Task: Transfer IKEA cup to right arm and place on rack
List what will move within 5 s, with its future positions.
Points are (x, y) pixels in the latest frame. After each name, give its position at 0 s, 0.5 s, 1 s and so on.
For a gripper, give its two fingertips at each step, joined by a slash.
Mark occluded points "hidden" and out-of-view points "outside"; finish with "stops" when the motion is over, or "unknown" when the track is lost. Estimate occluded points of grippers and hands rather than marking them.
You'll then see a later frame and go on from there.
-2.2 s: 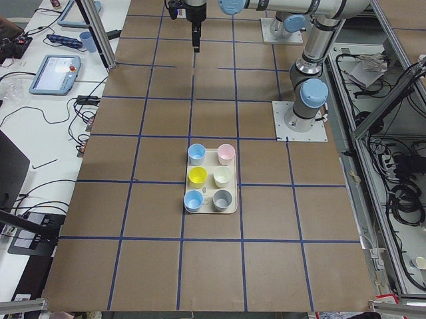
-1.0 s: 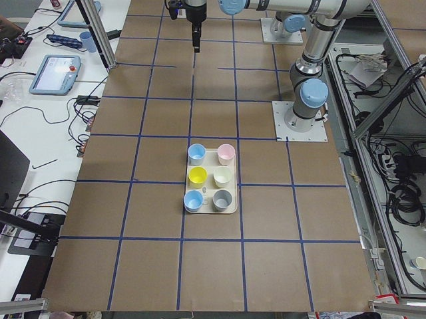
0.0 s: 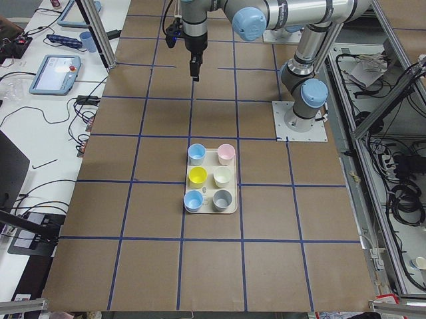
grey cup: (222, 200) (222, 200) (222, 200) (222, 200) (222, 200) (222, 200) (222, 200) (223, 200) (223, 199) (219, 182) (206, 141)
robot's left gripper: (197, 84)/(200, 68) (204, 127)/(210, 108) (207, 167)/(215, 148) (209, 192)/(218, 172) (213, 211)/(222, 191) (213, 216)/(221, 197) (216, 217)/(223, 200) (219, 214)/(222, 207) (220, 210)/(221, 210) (218, 203)/(219, 203) (202, 169)/(202, 168)

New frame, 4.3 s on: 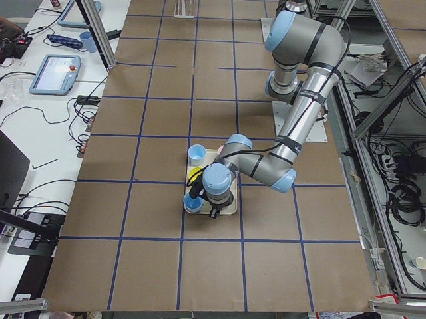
grey cup: (224, 197) (211, 157) (198, 117) (188, 85) hidden hidden hidden hidden hidden hidden hidden
robot's left gripper: (220, 207)/(220, 206) (210, 188)/(210, 188) (192, 133)/(193, 133) (183, 83)/(184, 83) (188, 43)/(188, 42) (197, 11)/(197, 10) outside outside outside stops

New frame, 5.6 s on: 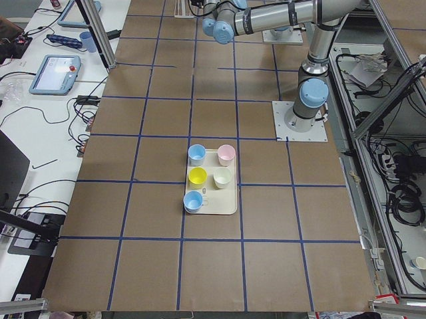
robot's left gripper: outside outside outside outside (207, 14)/outside (206, 50)/(209, 32) (199, 74)/(203, 57) (192, 72)/(196, 58) (196, 57)/(199, 43) stops

